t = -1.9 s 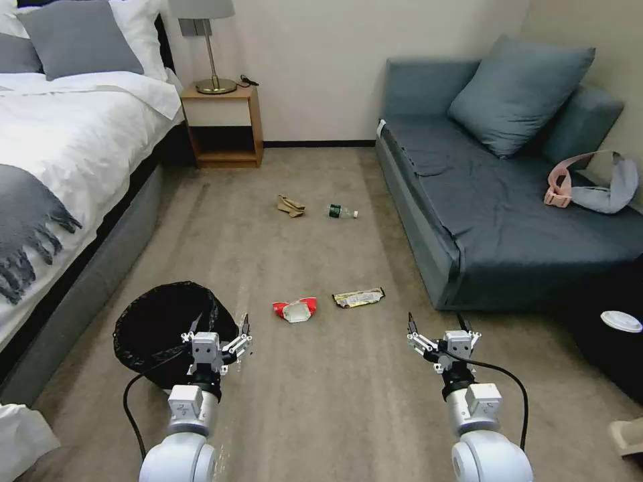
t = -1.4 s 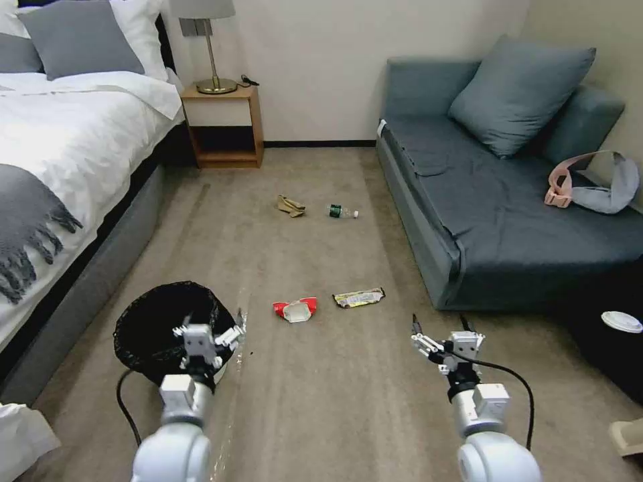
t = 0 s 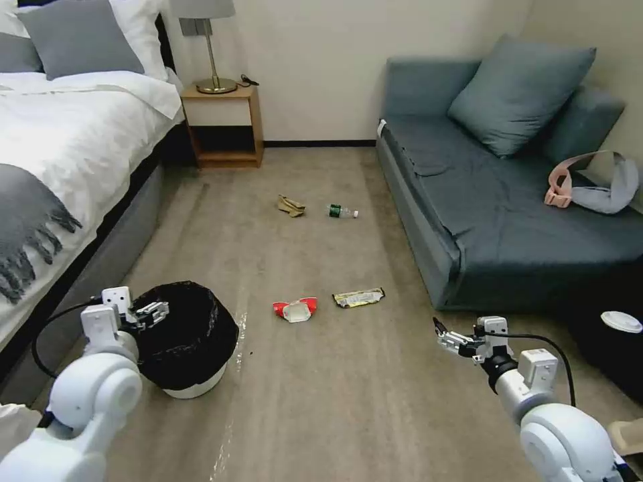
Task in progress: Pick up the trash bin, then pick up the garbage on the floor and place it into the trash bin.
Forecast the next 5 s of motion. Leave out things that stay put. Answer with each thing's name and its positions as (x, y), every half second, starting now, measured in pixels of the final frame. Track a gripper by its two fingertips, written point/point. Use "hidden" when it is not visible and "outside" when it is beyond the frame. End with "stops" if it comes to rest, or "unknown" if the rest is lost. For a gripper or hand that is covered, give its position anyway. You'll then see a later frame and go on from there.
trash bin with black liner: (177, 339) (177, 339) (177, 339) (178, 340) (179, 342) (171, 342) (163, 337) (156, 332) stops
red and white wrapper: (295, 309) (295, 309) (295, 309) (295, 309) (295, 309) (295, 309) (295, 309) (295, 314) (295, 323) (293, 342) (291, 369)
yellow and silver wrapper: (359, 297) (359, 297) (359, 297) (359, 297) (359, 297) (359, 297) (359, 297) (359, 301) (360, 309) (362, 327) (365, 352)
plastic bottle with green label: (341, 212) (341, 212) (341, 212) (341, 212) (341, 212) (341, 212) (341, 212) (341, 214) (342, 219) (343, 228) (344, 241)
crumpled brown paper: (290, 206) (290, 206) (290, 206) (290, 206) (290, 206) (290, 206) (290, 206) (290, 208) (290, 212) (289, 222) (287, 234)
robot's left gripper: (110, 308)/(160, 299) (80, 321)/(132, 312) (91, 341)/(138, 332) (108, 350)/(143, 345) (121, 349)/(135, 347) (118, 333)/(120, 333) (107, 321)/(109, 321) (100, 316)/(102, 315) stops
robot's right gripper: (479, 317)/(436, 321) (477, 324)/(434, 328) (475, 325)/(432, 329) (473, 321)/(430, 326) (473, 330)/(429, 335) (472, 330)/(428, 334) (468, 328)/(426, 330) (467, 329)/(425, 331) (465, 334)/(424, 336) (463, 338)/(422, 339) (462, 340)/(421, 342)

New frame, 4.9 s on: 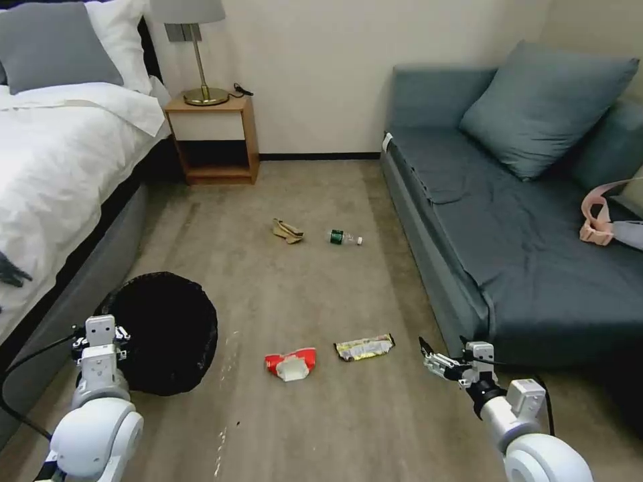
trash bin with black liner: (155, 333) (154, 331) (158, 325) (153, 346) (155, 343) (153, 340) (156, 336) (159, 336) stops
red and white wrapper: (291, 364) (289, 391) (287, 410) (287, 410) (287, 410) (287, 410) (287, 410) (288, 410) (291, 402) (297, 365) (277, 287)
yellow and silver wrapper: (365, 347) (367, 372) (369, 388) stops
plastic bottle with green label: (344, 238) (344, 251) (345, 258) stops
crumpled brown paper: (287, 232) (286, 244) (285, 251) stops
robot's right gripper: (462, 340)/(421, 341) (461, 344)/(420, 347) (436, 330)/(400, 340) (350, 338)/(324, 363) (324, 386)/(304, 420) (297, 391)/(281, 429) (279, 390)/(262, 426) (290, 398)/(281, 420) (288, 403)/(286, 406) (298, 373)/(298, 374) (274, 274)/(274, 274)

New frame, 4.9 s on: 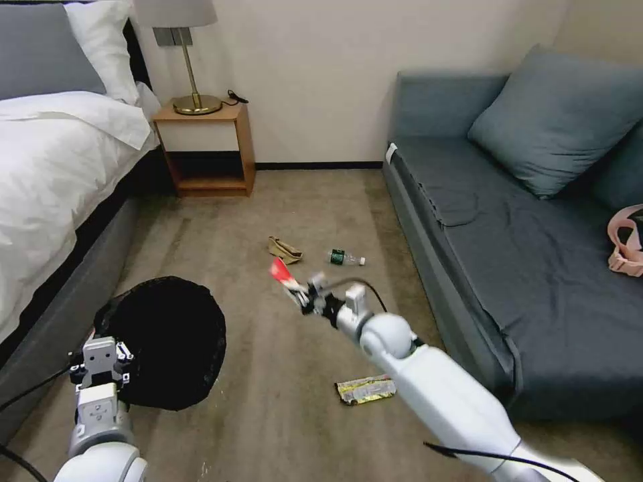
trash bin with black liner: (159, 342) (167, 333) (171, 328) (169, 332) (164, 335) (168, 340) (169, 351) (169, 354) (171, 352) stops
red and white wrapper: (293, 285) (212, 295) (171, 313) (184, 328) (182, 339) (178, 349) (179, 360) (179, 364) (181, 363) stops
yellow and silver wrapper: (369, 388) hidden (369, 388) hidden (369, 388) (369, 388) (369, 387) (370, 387) (367, 379) (367, 377) (368, 373)
robot's left gripper: (105, 330)/(108, 330) (112, 323)/(114, 322) (115, 318)/(118, 318) (115, 321)/(118, 320) (116, 324)/(118, 323) (116, 329)/(119, 328) (108, 347)/(111, 346) (114, 344)/(117, 344) stops
robot's right gripper: (288, 286)/(288, 286) (182, 291)/(182, 291) (165, 325)/(165, 325) (194, 324)/(177, 339) (237, 312)/(208, 340) (350, 359)/(331, 390) (386, 370)/(369, 400) (392, 372)/(376, 401) (389, 368)/(373, 394) (383, 378)/(374, 392) (380, 376)/(380, 376)

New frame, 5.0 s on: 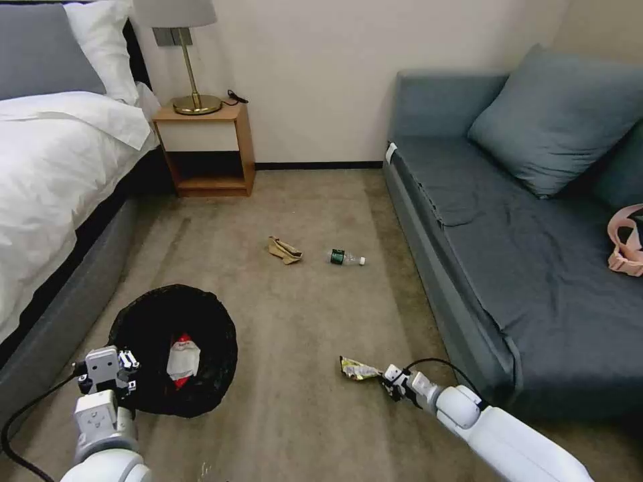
trash bin with black liner: (173, 350) (174, 347) (188, 339) (195, 336) (191, 336) (185, 336) (187, 338) (184, 340) stops
red and white wrapper: (183, 360) (183, 357) (196, 346) (203, 345) (200, 347) (194, 342) (194, 342) (191, 345) (190, 347) stops
yellow and silver wrapper: (368, 373) (323, 310) (195, 270) (183, 318) (208, 331) hidden hidden hidden hidden hidden hidden
plastic bottle with green label: (345, 258) (345, 258) (345, 258) (345, 258) (345, 258) (345, 258) (345, 258) (345, 258) (345, 259) (346, 269) (348, 290)
crumpled brown paper: (285, 251) (285, 251) (285, 251) (285, 251) (285, 251) (285, 251) (285, 251) (285, 251) (285, 252) (283, 261) (281, 281)
robot's left gripper: (115, 341)/(117, 340) (118, 337)/(121, 336) (136, 322)/(139, 321) (142, 321)/(145, 320) (139, 321)/(141, 321) (131, 322)/(133, 321) (133, 321)/(136, 321) (131, 326)/(134, 325) (130, 328)/(133, 328) (132, 329)/(135, 328) (136, 330)/(138, 329)
robot's right gripper: (380, 376)/(380, 376) (340, 320)/(339, 320) (208, 290)/(208, 290) (194, 329)/(194, 329) (221, 324)/(207, 339) (287, 266)/(258, 289) (365, 270)/(336, 281) (365, 292)/(337, 301) (362, 282)/(334, 291) stops

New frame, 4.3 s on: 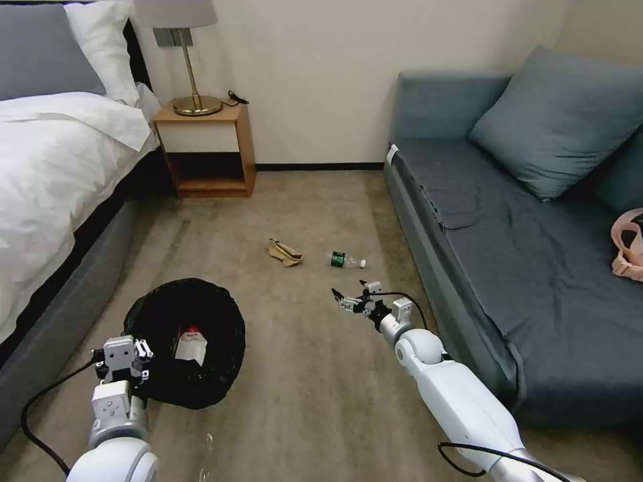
plastic bottle with green label: (346, 260) (347, 281) (349, 302) (352, 327) (358, 363) (359, 371) (359, 371) (359, 371) (357, 372) (317, 356) (253, 328)
crumpled brown paper: (284, 253) (282, 273) (280, 293) (278, 315) (276, 350) (275, 357) stops
robot's left gripper: (131, 328)/(134, 328) (135, 329)/(137, 328) (136, 330)/(138, 329) (136, 331)/(138, 331) (135, 330)/(138, 330) (132, 332)/(134, 331) (133, 335)/(136, 335) (136, 338)/(138, 338) (136, 336)/(139, 336) (135, 335)/(137, 335) (139, 339)/(141, 339)
robot's right gripper: (362, 282)/(334, 291) (363, 282)/(335, 291) (359, 286)/(332, 294) (356, 290)/(329, 299) (345, 309)/(320, 326) (332, 324)/(316, 353) (344, 345)/(332, 377) (345, 352)/(333, 382) (341, 359)/(334, 377) (328, 354)/(325, 360) (265, 288)/(261, 293)

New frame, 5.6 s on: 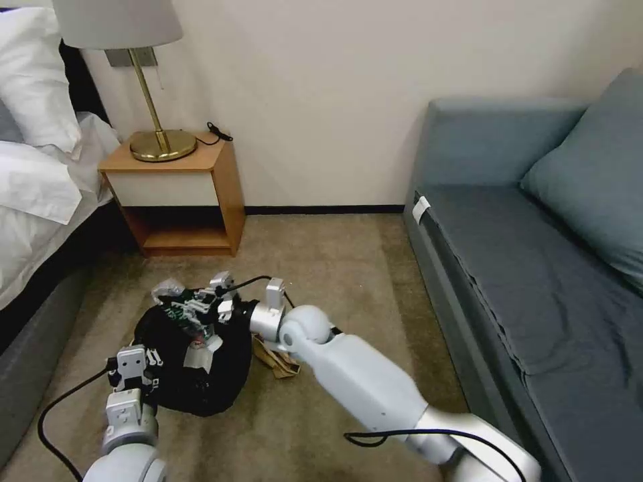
trash bin with black liner: (192, 354) (195, 348) (182, 347) (172, 350) (163, 352) (165, 354) (171, 351) (171, 352) (171, 354) (185, 348) (192, 345)
red and white wrapper: (199, 357) (202, 354) (188, 355) (180, 358) (172, 360) (173, 361) (179, 358) (180, 358) (180, 360) (194, 356) (200, 354)
plastic bottle with green label: (186, 313) (212, 341) (187, 359) (178, 363) (170, 367) (171, 368) (177, 366) (178, 366) (179, 368) (194, 361) (198, 357)
crumpled brown paper: (275, 357) (275, 357) (275, 357) (275, 357) (275, 357) (275, 359) (279, 354) (289, 337) (283, 287) (218, 300) (208, 322)
robot's left gripper: (142, 337)/(145, 337) (144, 335)/(146, 335) (130, 335)/(132, 335) (114, 342)/(117, 341) (109, 340)/(111, 340) (109, 342)/(111, 342) (114, 339)/(117, 339) (119, 339)/(121, 339) (117, 346)/(120, 345) (136, 337)/(138, 336) (147, 331)/(149, 330)
robot's right gripper: (171, 294)/(166, 299) (203, 322)/(187, 338) (225, 308)/(200, 336) (292, 315)/(269, 338) (301, 341)/(280, 366) (298, 349)/(282, 370) (291, 371)/(286, 378) (297, 360)/(297, 360) (303, 309)/(303, 309) (222, 329)/(222, 329) (208, 366)/(206, 371)

